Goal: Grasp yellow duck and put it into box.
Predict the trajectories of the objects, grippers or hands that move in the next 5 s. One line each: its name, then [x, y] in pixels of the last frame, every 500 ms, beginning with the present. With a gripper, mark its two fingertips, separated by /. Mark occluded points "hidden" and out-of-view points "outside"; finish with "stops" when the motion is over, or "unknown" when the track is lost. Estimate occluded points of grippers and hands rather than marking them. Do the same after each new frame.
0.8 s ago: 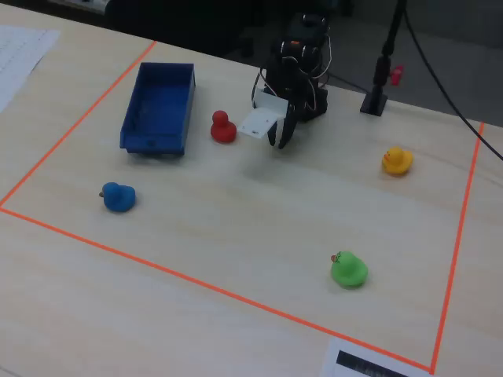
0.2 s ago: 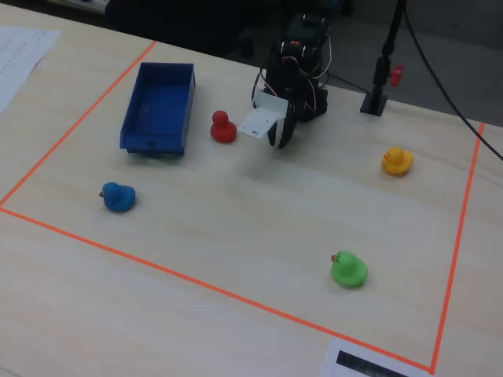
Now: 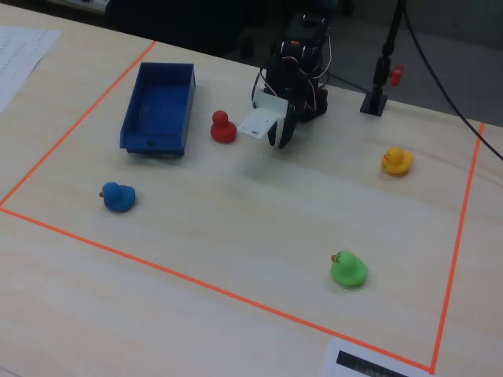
gripper: [274, 147]/[277, 148] [274, 147]/[277, 148] [274, 147]/[277, 148] [274, 147]/[276, 148] [274, 109]/[317, 121] [310, 116]/[362, 130] [347, 123]/[397, 142] [364, 132]/[415, 149] [377, 139]/[428, 150] [368, 151]/[417, 165] [368, 152]/[413, 166]

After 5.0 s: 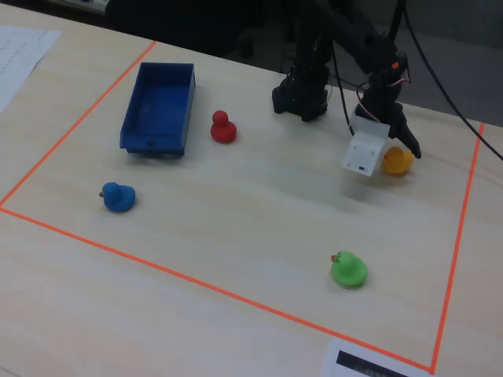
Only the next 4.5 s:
yellow rubber duck: [398, 161] [344, 142] [290, 123] [184, 105] [170, 101] [158, 101] [153, 116] stops
gripper: [368, 152]/[413, 166] [374, 158]/[379, 159] [320, 126]/[324, 127] [155, 86]/[156, 87] [154, 78]/[154, 80] [157, 94]/[159, 105] [176, 90]/[176, 91] [271, 126]/[271, 126] [272, 146]/[272, 146] [272, 146]/[273, 147]

